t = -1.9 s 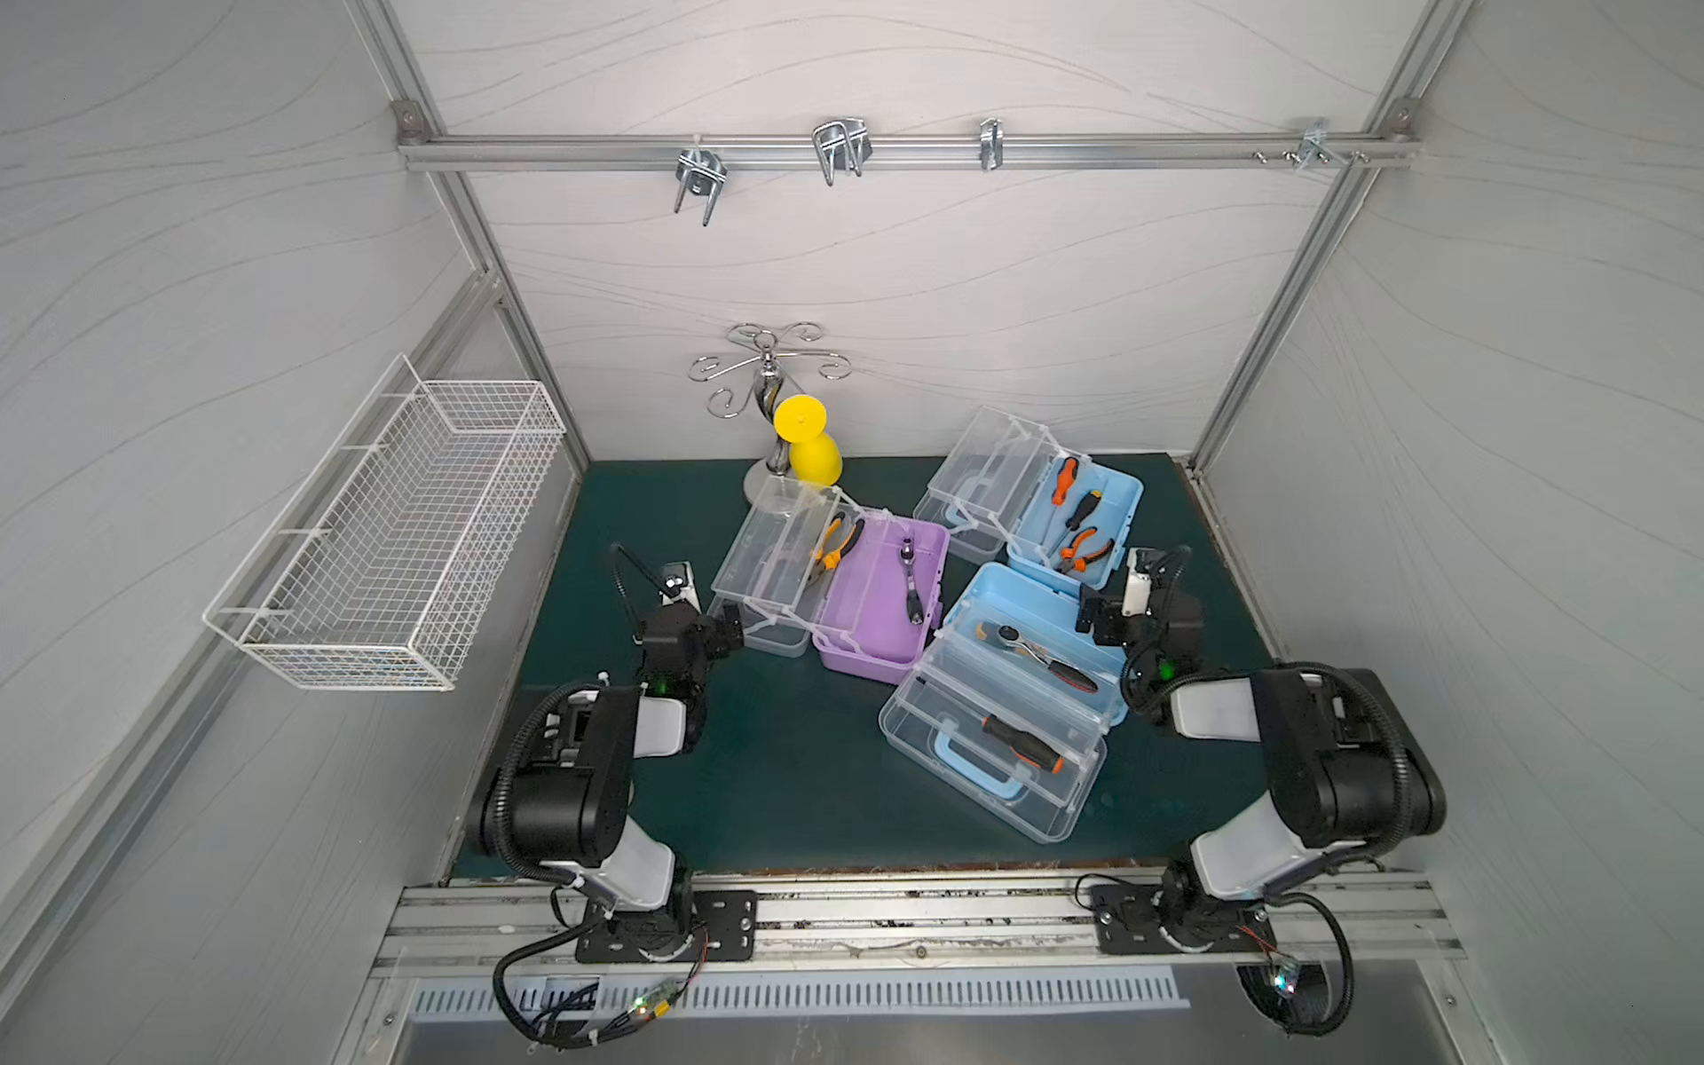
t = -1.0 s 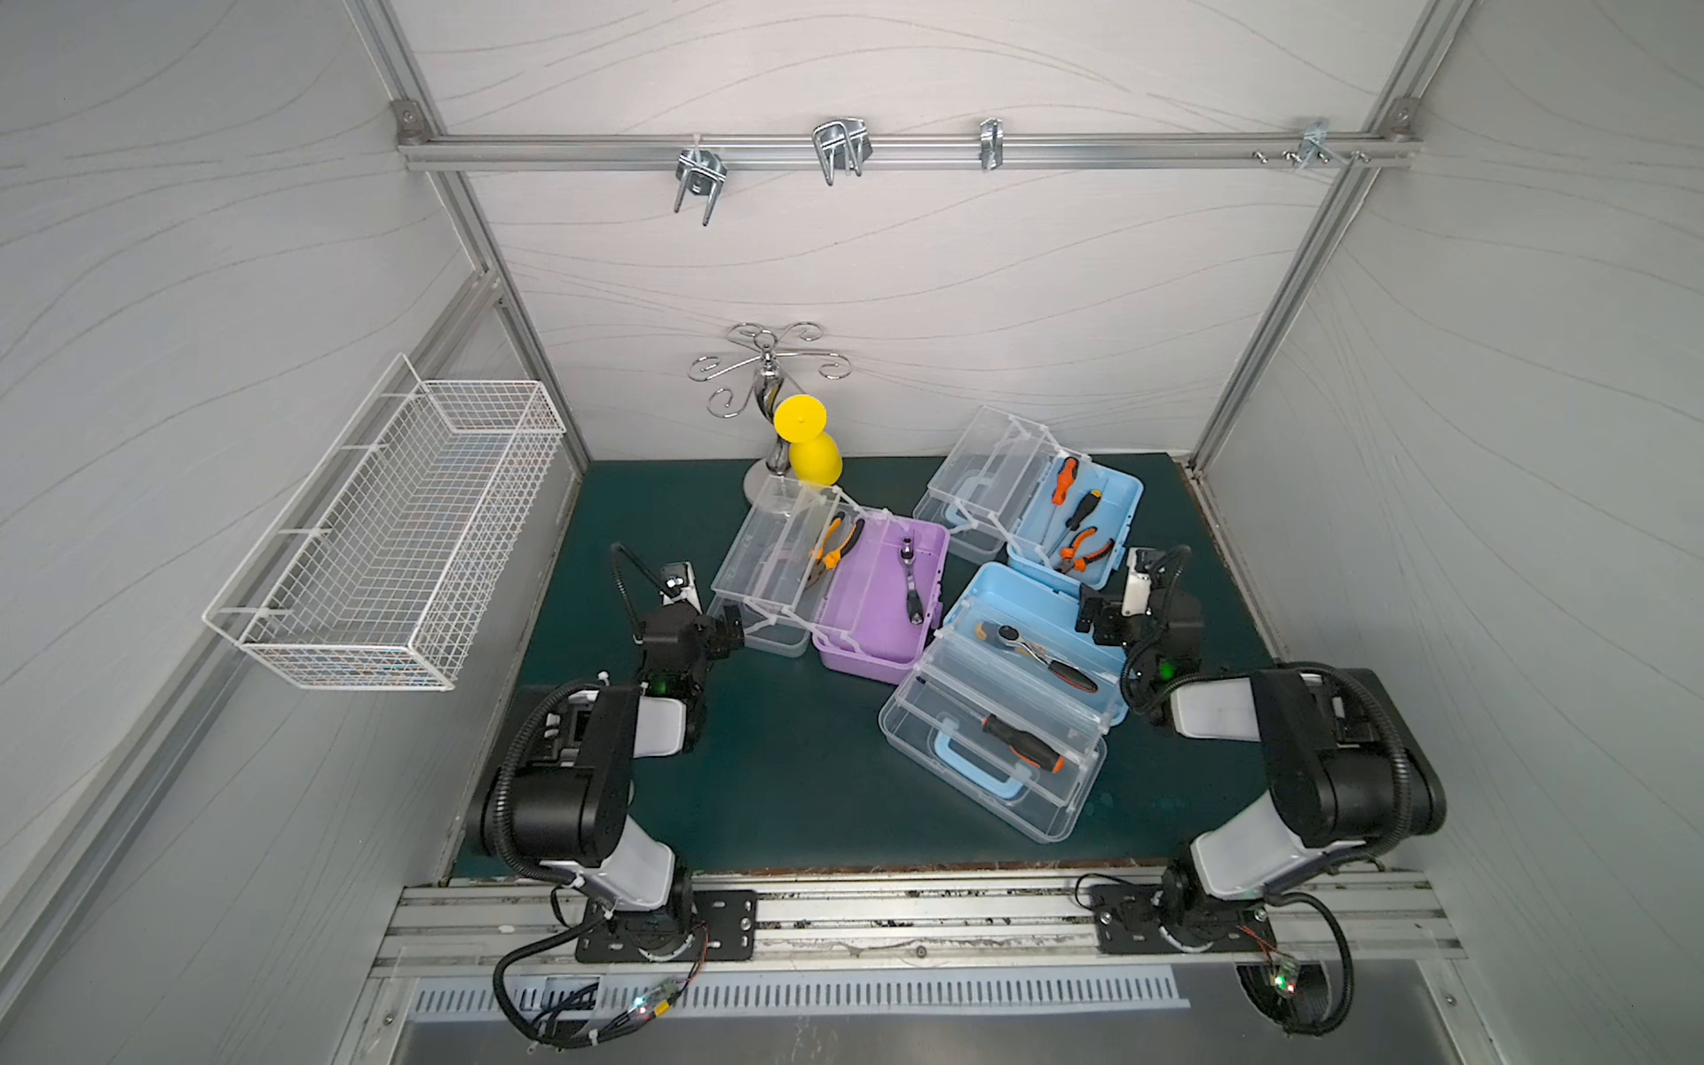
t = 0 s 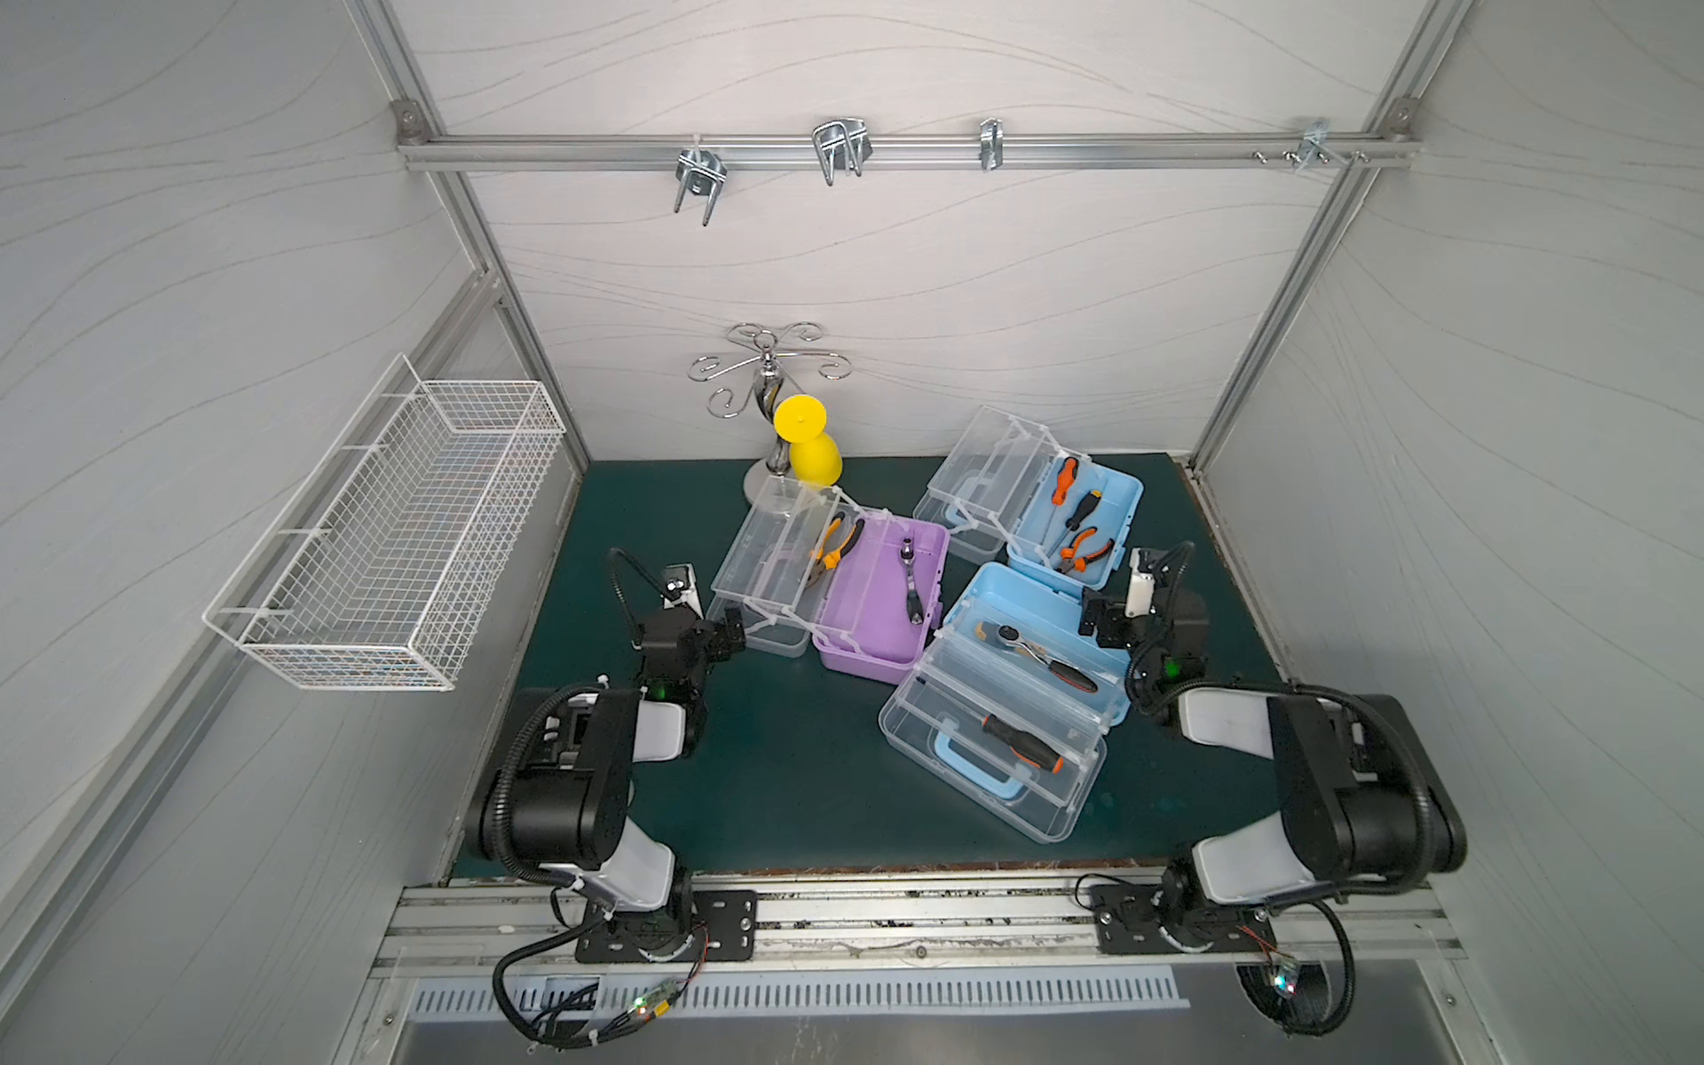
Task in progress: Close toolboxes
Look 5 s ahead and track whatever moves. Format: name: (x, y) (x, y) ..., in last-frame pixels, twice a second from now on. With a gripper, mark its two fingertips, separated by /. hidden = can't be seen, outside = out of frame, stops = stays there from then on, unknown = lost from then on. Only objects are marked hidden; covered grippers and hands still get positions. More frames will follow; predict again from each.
left gripper: (743, 644)/(737, 612) (749, 631)/(746, 595) (760, 616)/(758, 580) (764, 642)/(763, 612) (782, 668)/(779, 636) (874, 744)/(878, 701) (918, 776)/(927, 739) (939, 780)/(949, 748) (945, 782)/(955, 750) (948, 790)/(959, 760) (957, 789)/(969, 759)
right gripper: (1081, 631)/(1084, 594) (1108, 582)/(1117, 547) (1101, 591)/(1113, 559) (1094, 602)/(1104, 570) (1090, 602)/(1101, 570) (1083, 602)/(1095, 570) (1077, 610)/(1092, 578) (1071, 612)/(1090, 580) (1081, 591)/(1100, 559) stops

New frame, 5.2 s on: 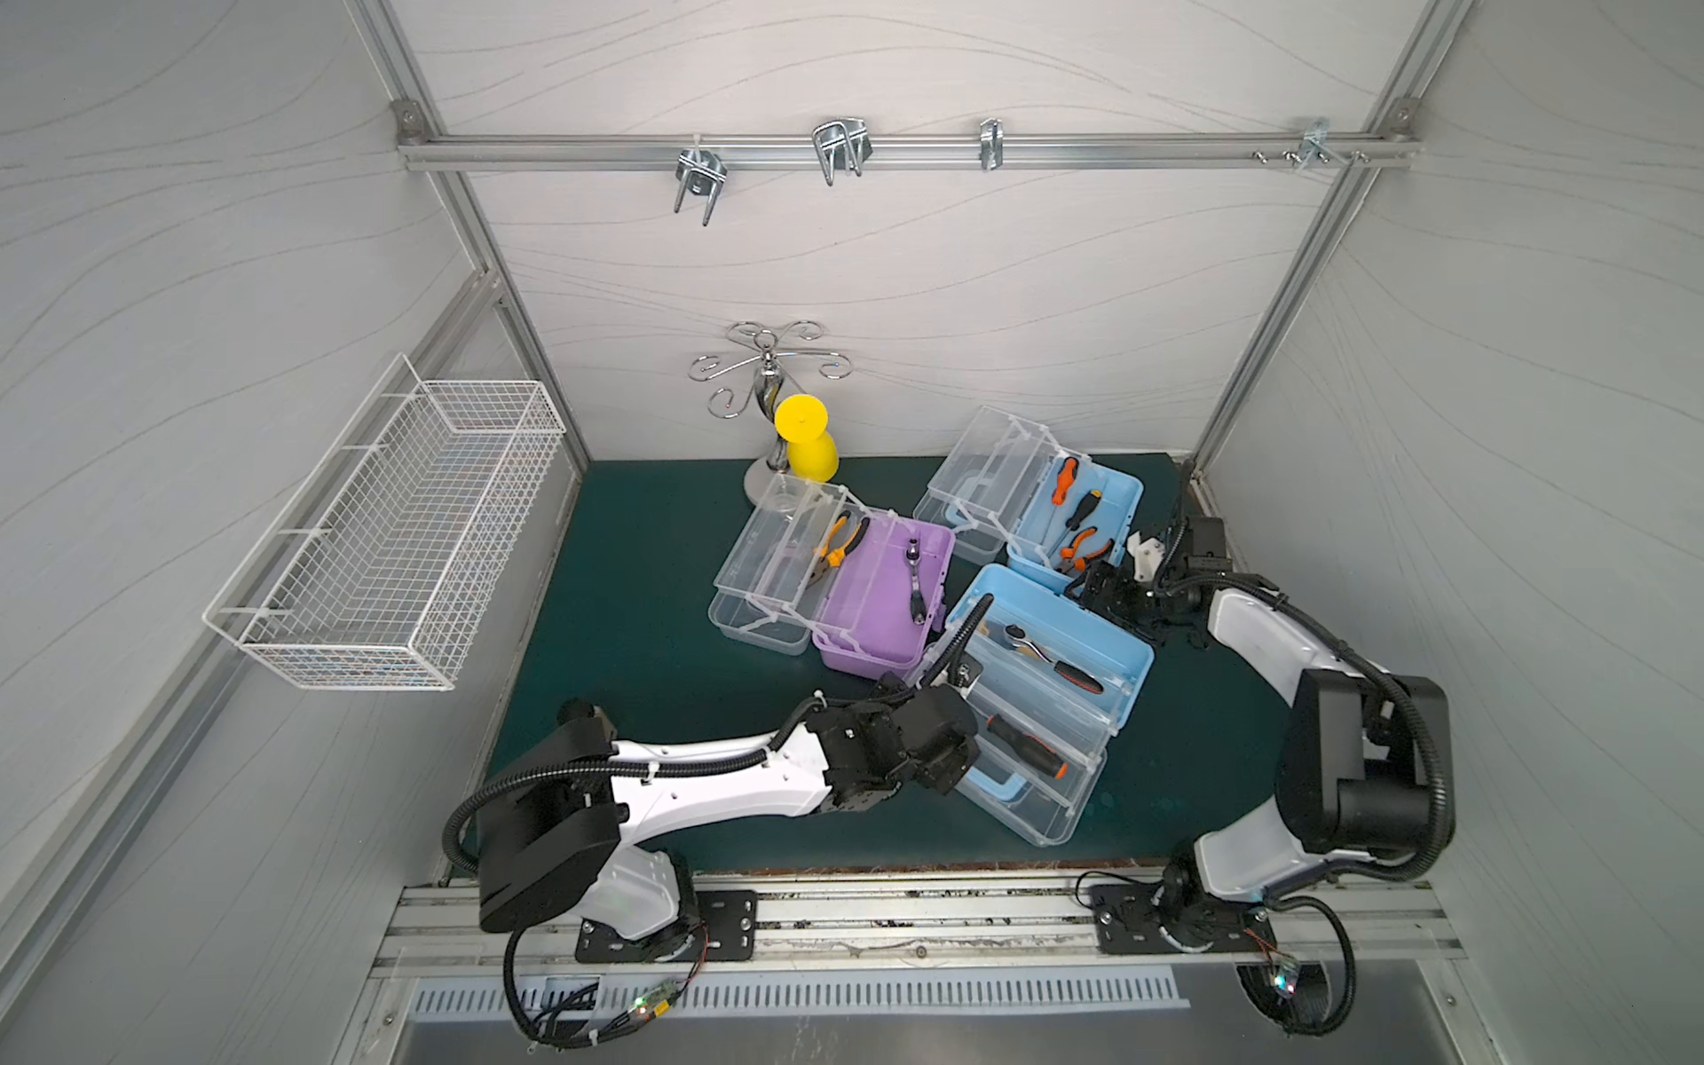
left gripper: (964, 783)/(977, 751) (987, 769)/(1008, 734) (983, 758)/(1011, 719) (961, 747)/(994, 699) (945, 745)/(980, 692) (939, 742)/(973, 689) (932, 736)/(965, 685) (924, 733)/(952, 686) (903, 749)/(922, 708) (895, 761)/(913, 719) (895, 761)/(913, 719)
right gripper: (1070, 596)/(1089, 564) (1061, 594)/(1084, 562) (1061, 597)/(1085, 566) (1062, 607)/(1086, 579) (1061, 619)/(1085, 592) (1046, 641)/(1068, 613) (1044, 647)/(1063, 614) (1056, 635)/(1072, 598) (1078, 632)/(1091, 594) (1092, 634)/(1101, 598) (1105, 637)/(1110, 603)

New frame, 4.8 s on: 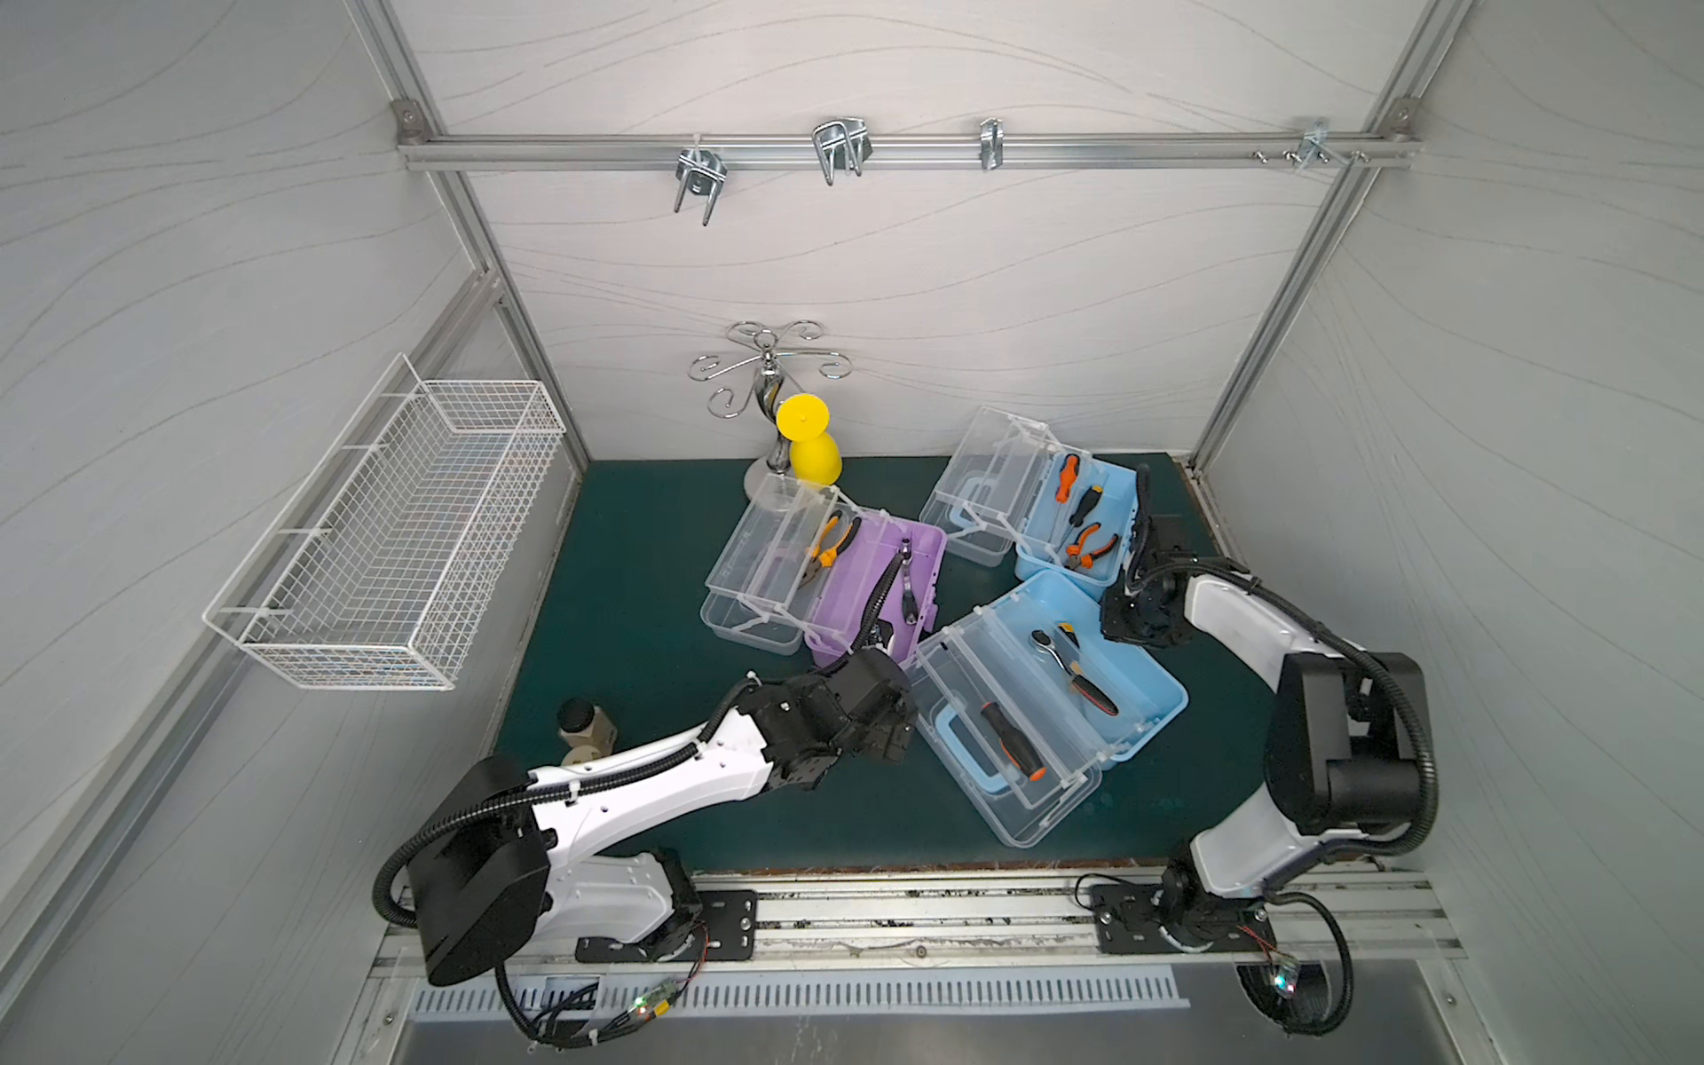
large blue toolbox with clear lid: (1044, 706) (1044, 706) (1035, 703) (1026, 699) (1015, 693) (999, 683) (992, 681) stops
purple toolbox with clear lid: (825, 578) (825, 578) (815, 579) (800, 581) (783, 583) (769, 583) stops
left gripper: (895, 761)/(913, 719) (895, 761)/(913, 719) (861, 731)/(877, 693) (823, 705)/(839, 673) (785, 682)/(801, 655) (775, 682)/(793, 655) (793, 682)/(814, 655) (812, 682)/(836, 654) (853, 684)/(870, 647) (894, 686)/(904, 639) (929, 686)/(933, 632)
right gripper: (1102, 636)/(1108, 602) (1110, 639)/(1116, 604) (1105, 638)/(1111, 603) (1097, 637)/(1105, 601) (1087, 637)/(1098, 600) (1067, 645)/(1077, 606) (1048, 650)/(1063, 608) (1030, 655)/(1049, 610) (1029, 661)/(1050, 615) stops

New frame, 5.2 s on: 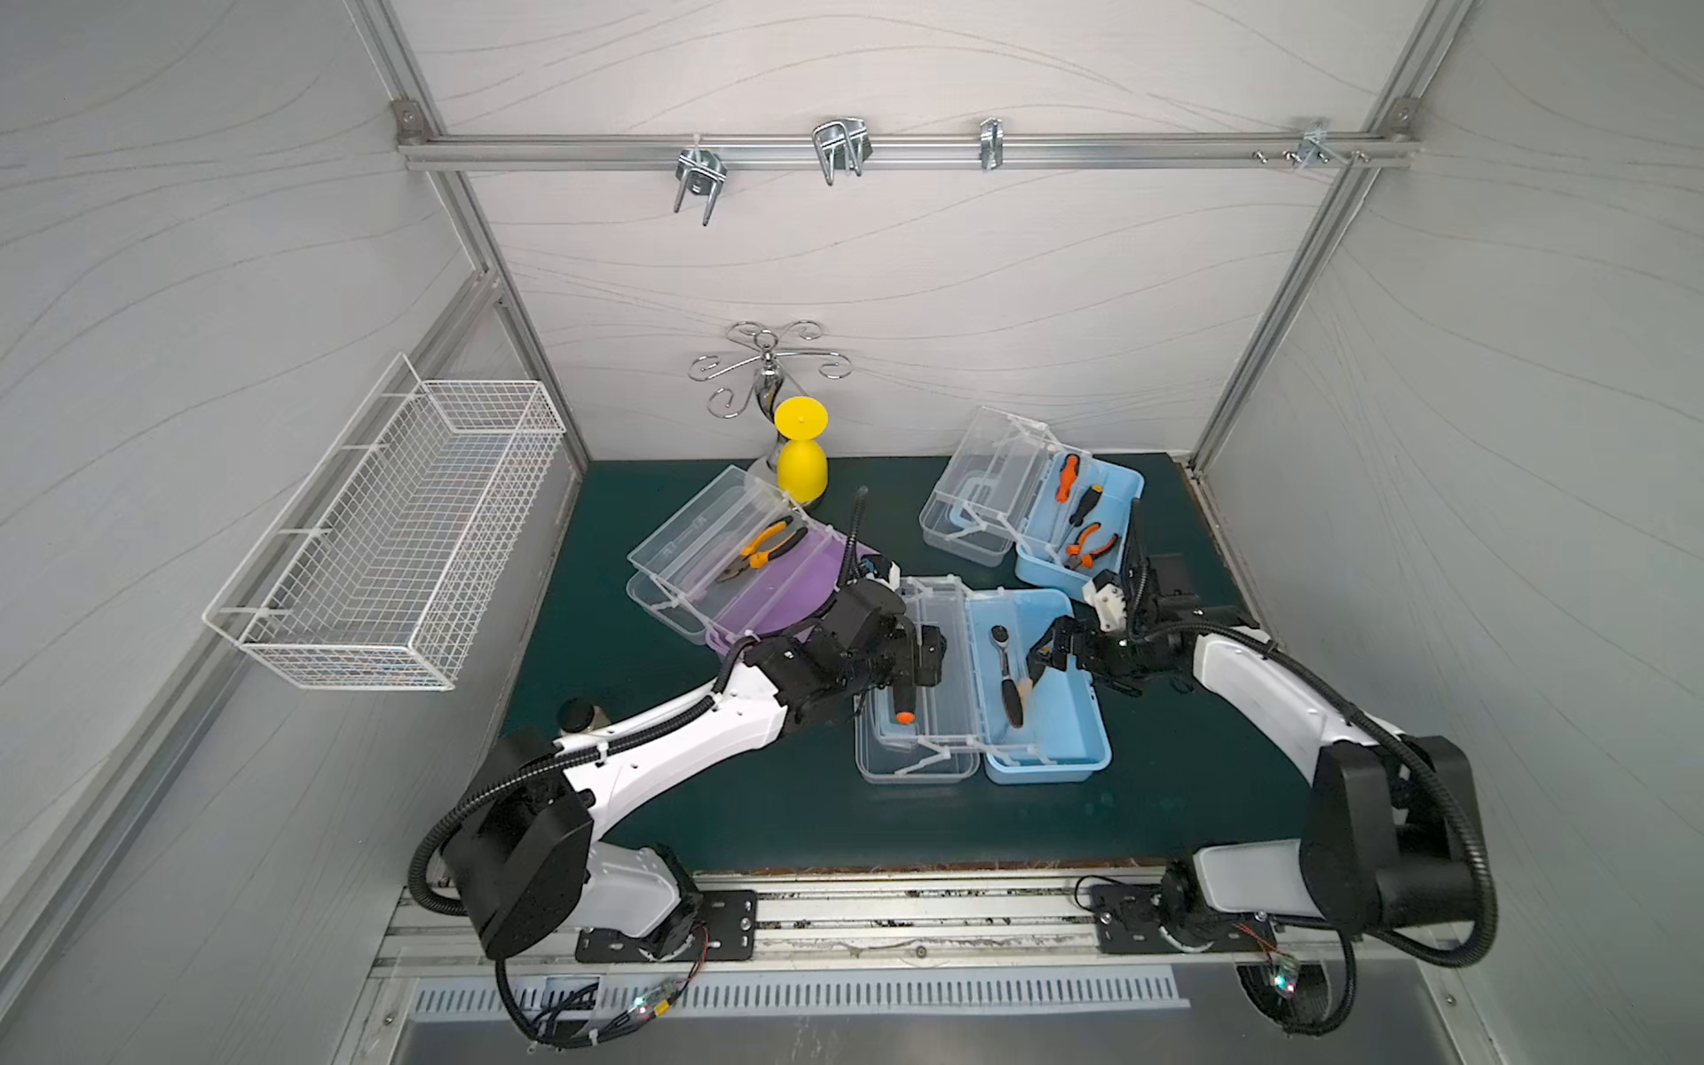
large blue toolbox with clear lid: (980, 682) (975, 682) (945, 687) stops
left gripper: (934, 684)/(937, 631) (937, 682)/(940, 628) (1004, 676)/(1020, 615) (961, 659)/(970, 603) (898, 648)/(899, 596) (892, 665)/(895, 611) (885, 663)/(888, 608) (882, 698)/(887, 647) (903, 700)/(911, 650) (918, 702)/(926, 649) (945, 692)/(956, 636)

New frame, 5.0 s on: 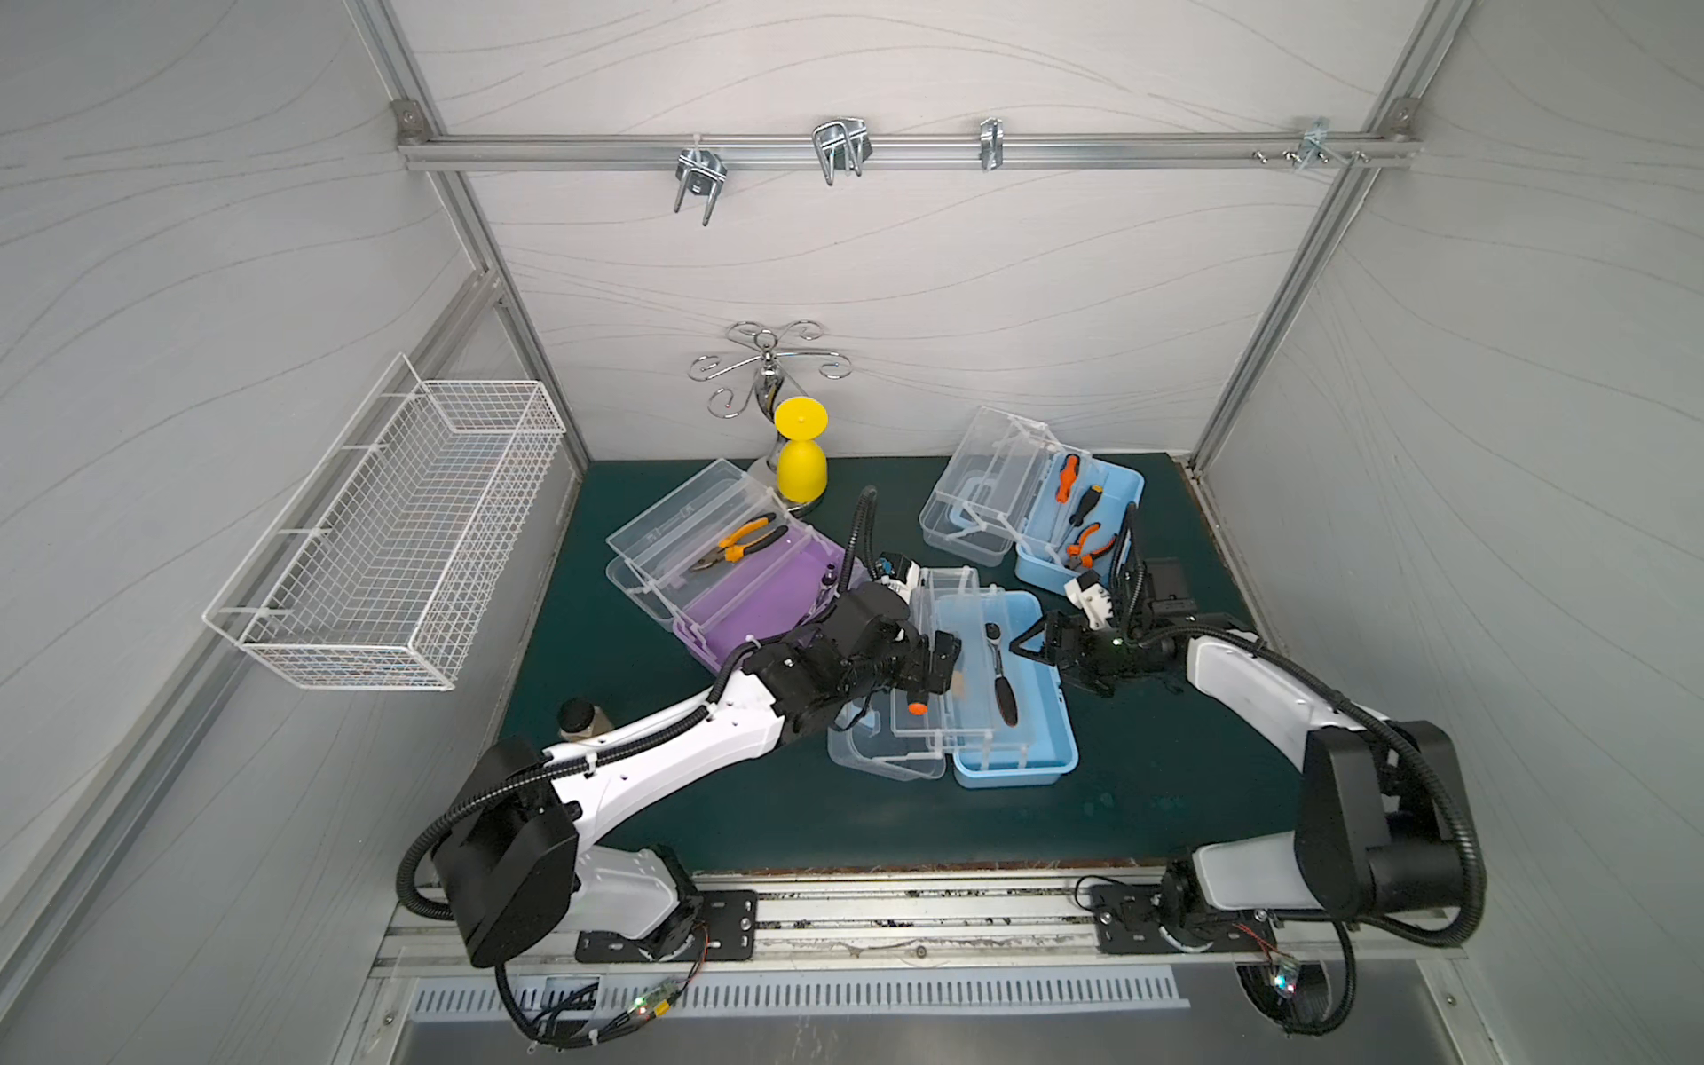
large blue toolbox with clear lid: (953, 682) (955, 682) (960, 679) (965, 676) (969, 673) (968, 669) (942, 673) (922, 669) (921, 674) (904, 676) (897, 676)
left gripper: (945, 692)/(956, 636) (949, 690)/(962, 634) (933, 687)/(947, 631) (910, 684)/(923, 628) (888, 680)/(902, 625) (884, 670)/(901, 617) (905, 666)/(922, 615) (914, 666)/(926, 613) (909, 669)/(915, 616) (919, 675)/(926, 624) (919, 684)/(924, 634)
right gripper: (1009, 650)/(1044, 620) (1007, 658)/(1037, 625) (1010, 660)/(1036, 626) (1015, 660)/(1038, 626) (1021, 661)/(1038, 626) (1024, 666)/(1032, 628) (998, 664)/(1004, 625) (981, 657)/(992, 621) (993, 659)/(1006, 627) (971, 688)/(984, 656) (966, 716)/(974, 679)

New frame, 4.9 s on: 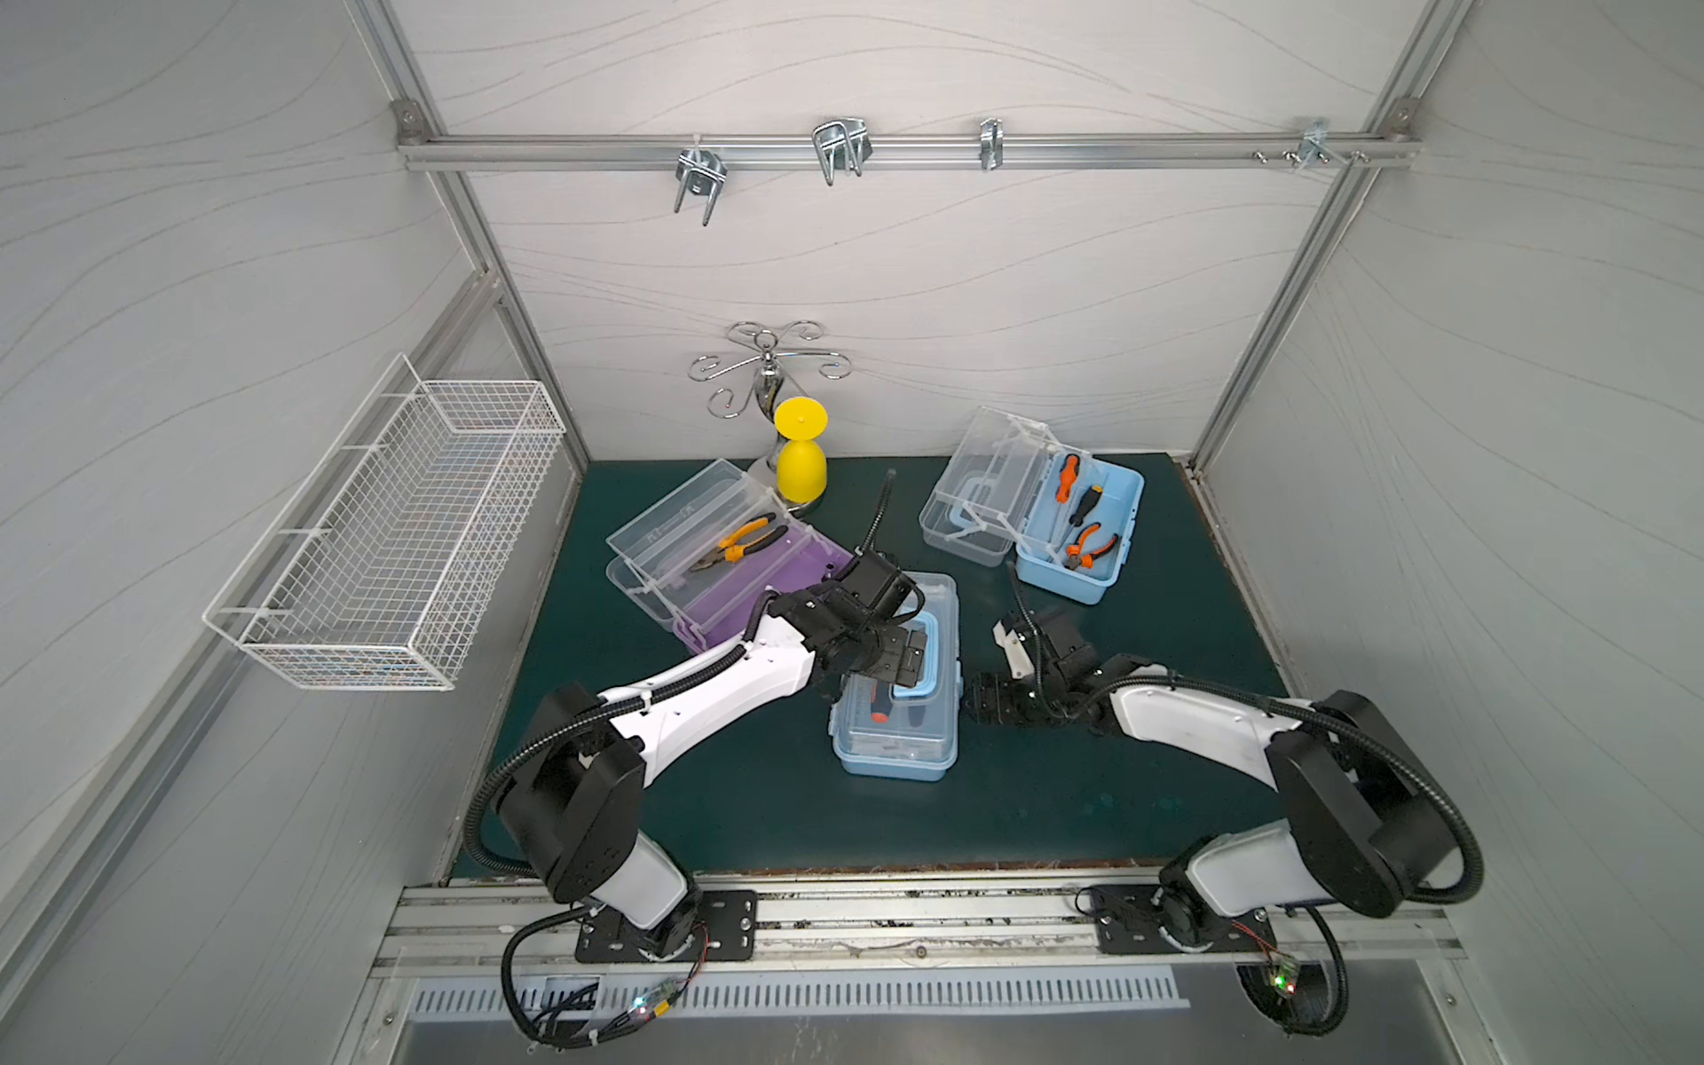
right gripper: (967, 714)/(975, 676) (964, 735)/(969, 700) (961, 730)/(967, 698) (967, 707)/(974, 678) (972, 685)/(982, 658) (970, 670)/(981, 648) (958, 663)/(969, 644) stops

